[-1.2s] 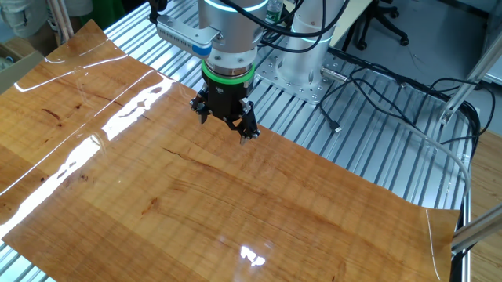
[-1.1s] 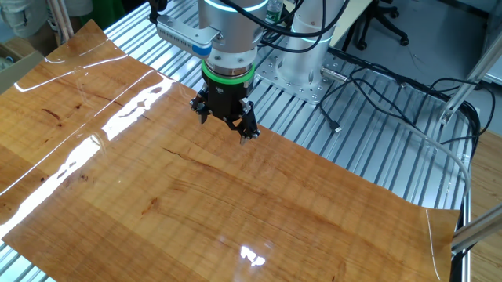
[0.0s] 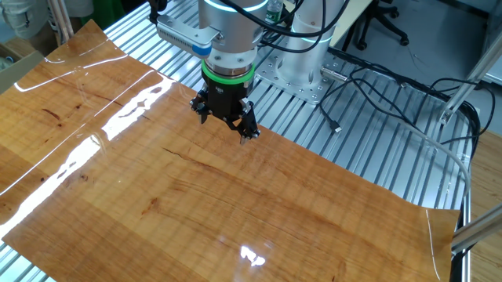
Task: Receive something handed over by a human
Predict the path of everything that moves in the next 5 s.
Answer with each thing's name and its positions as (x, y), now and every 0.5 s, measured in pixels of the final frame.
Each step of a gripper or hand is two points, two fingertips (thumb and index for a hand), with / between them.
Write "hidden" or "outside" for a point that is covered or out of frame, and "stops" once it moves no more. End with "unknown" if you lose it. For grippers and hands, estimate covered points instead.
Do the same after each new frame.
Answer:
orange and green toy shovel: hidden hidden hidden hidden hidden hidden hidden (116, 8) (147, 63) (168, 90) (182, 98)
human hand: outside outside outside outside outside outside outside outside (146, 10)/(140, 32) (151, 19)/(145, 41) (160, 33)/(155, 55)
gripper: (243, 142)/(205, 122) (243, 142)/(206, 124) (235, 140)/(215, 132) (225, 137)/(224, 137) (224, 137)/(224, 137) (224, 136)/(224, 136) (224, 136)/(224, 136) (218, 133)/(218, 133) (206, 134)/(209, 128) (199, 137)/(208, 121) (197, 144)/(213, 117)

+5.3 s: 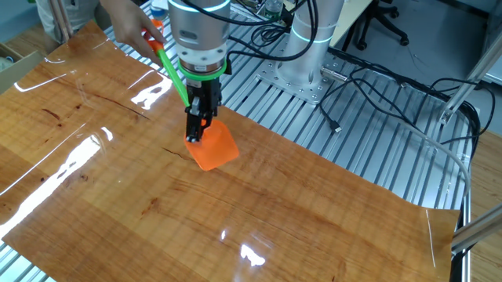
orange and green toy shovel: (191, 103) (192, 101) (188, 99) (186, 97) (182, 93) (172, 94) (165, 114) (166, 138) (165, 160) (159, 168) (159, 168)
human hand: (165, 42)/(161, 64) (165, 40)/(163, 62) (152, 40)/(153, 61) (130, 38)/(134, 60) outside outside outside outside outside outside outside
gripper: (197, 144)/(213, 115) (201, 143)/(210, 121) (204, 136)/(207, 130) (206, 133)/(207, 129) (208, 130)/(208, 125) (210, 128)/(208, 124) (215, 137)/(210, 134) (218, 148)/(213, 145) (221, 154)/(213, 148) (228, 157)/(206, 143) (232, 156)/(203, 141)

